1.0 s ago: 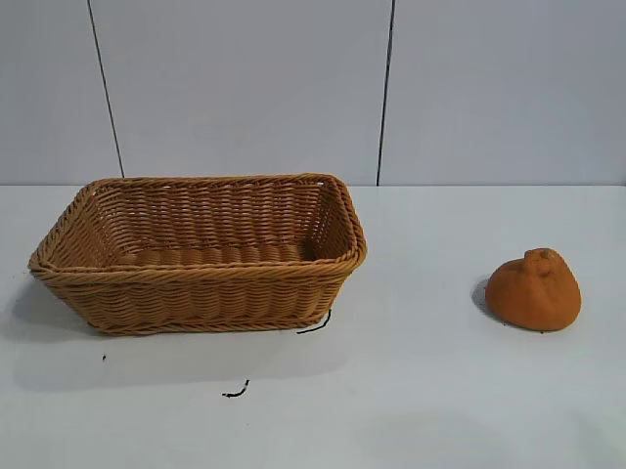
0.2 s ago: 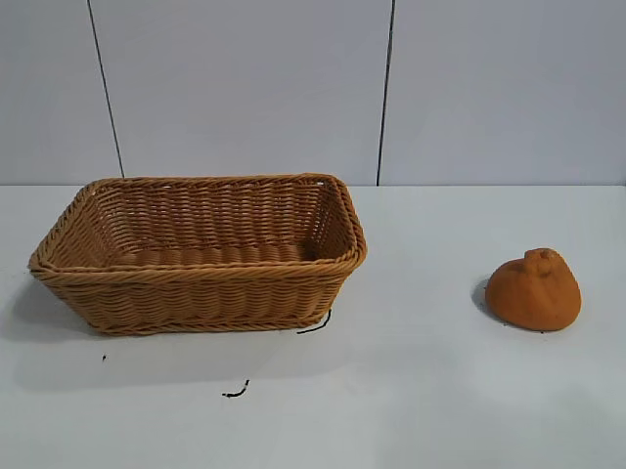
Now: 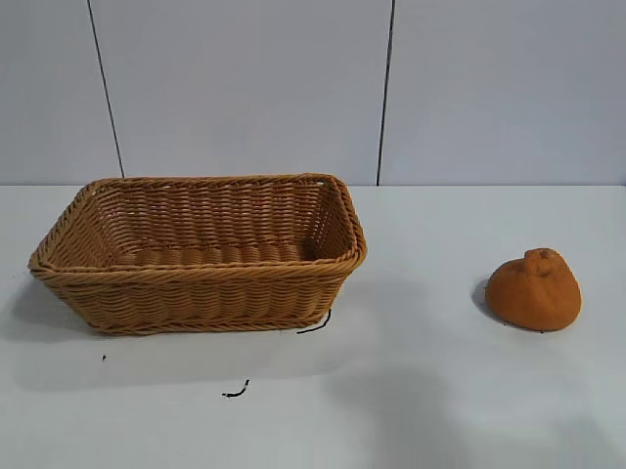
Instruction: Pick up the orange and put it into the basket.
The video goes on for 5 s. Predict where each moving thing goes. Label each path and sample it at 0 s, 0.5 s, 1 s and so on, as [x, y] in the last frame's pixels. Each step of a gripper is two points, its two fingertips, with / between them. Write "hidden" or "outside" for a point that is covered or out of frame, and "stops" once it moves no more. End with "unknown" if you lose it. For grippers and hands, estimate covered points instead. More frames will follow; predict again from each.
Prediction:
orange: [533, 290] [533, 290] [533, 289] [535, 285] [541, 161] [491, 97] [333, 99] [238, 188] [234, 237] [233, 257] [233, 257]
black gripper: outside [539, 180]/[624, 181] [513, 238]/[606, 238] [517, 283]/[578, 273] [529, 170]/[579, 150] [479, 106]/[529, 84] [323, 107]/[371, 86] [227, 177]/[276, 159] [209, 164]/[281, 149] [309, 134]/[384, 123] [488, 134]/[567, 132]

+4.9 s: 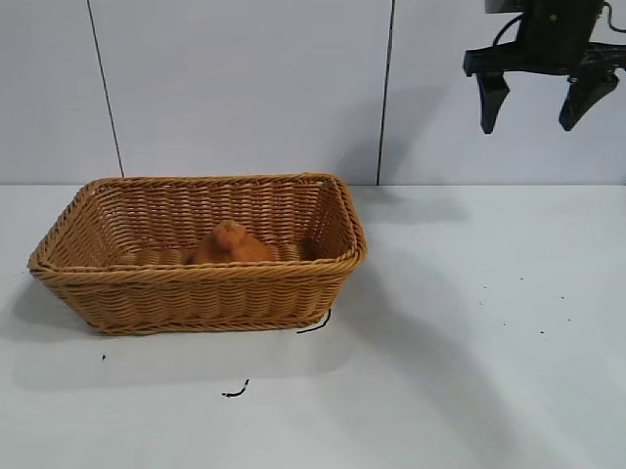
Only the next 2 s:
black gripper: [487, 134]/[566, 131] [492, 136]/[574, 135] [583, 170]/[620, 172] outside outside

